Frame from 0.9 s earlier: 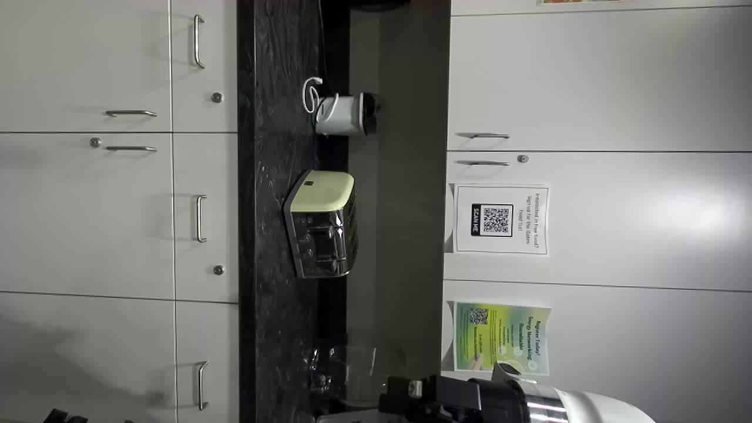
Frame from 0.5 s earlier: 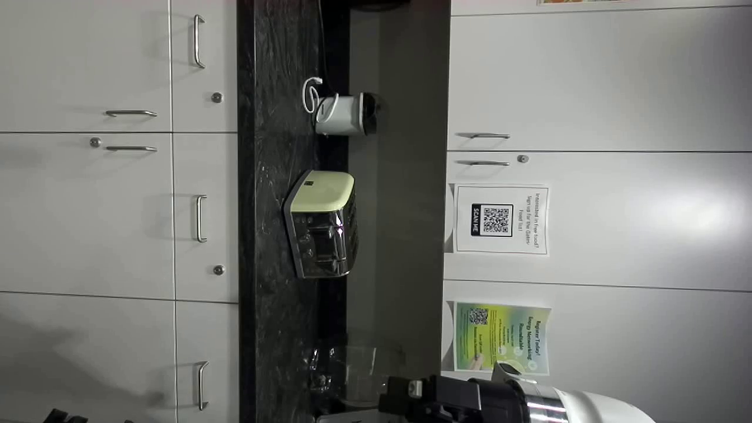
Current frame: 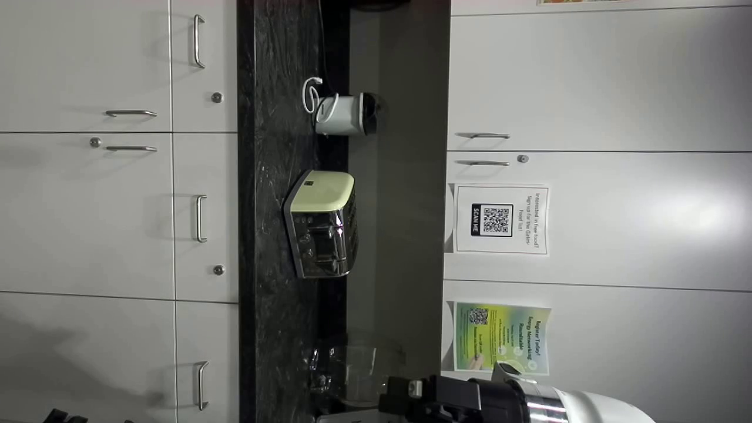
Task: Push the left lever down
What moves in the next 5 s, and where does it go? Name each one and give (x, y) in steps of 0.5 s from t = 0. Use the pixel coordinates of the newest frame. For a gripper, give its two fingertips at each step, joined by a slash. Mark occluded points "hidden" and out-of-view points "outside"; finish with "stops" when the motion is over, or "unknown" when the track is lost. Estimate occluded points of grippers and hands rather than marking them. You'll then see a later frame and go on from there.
gripper: (380, 399)/(388, 385) (392, 348)/(401, 324) (392, 304)/(395, 275) (375, 282)/(373, 254) (374, 277)/(372, 250) (375, 265)/(375, 237) (361, 249)/(359, 230) (345, 241)/(345, 238) (339, 237)/(339, 237) (335, 235)/(335, 235) (328, 233)/(328, 233)

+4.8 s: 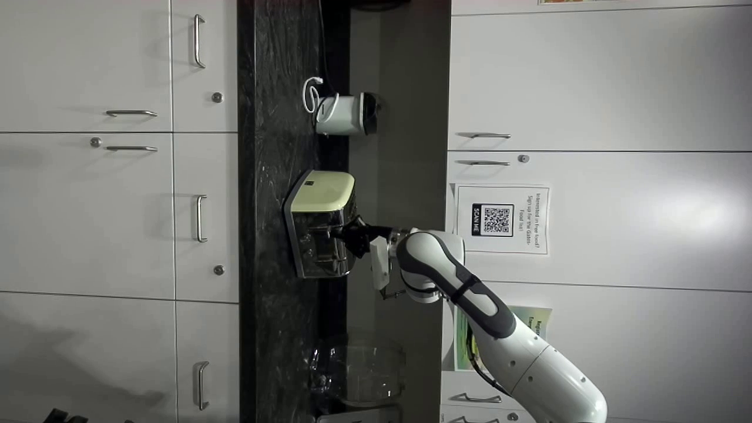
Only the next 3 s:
black toaster lever: (329, 233) (319, 233) (316, 233) stops
gripper: (331, 234)/(331, 233) (322, 233)/(322, 232) (315, 232)/(315, 232) (312, 232)/(312, 232) (317, 233)/(317, 232) (344, 240)/(344, 239) (360, 257)/(361, 239)

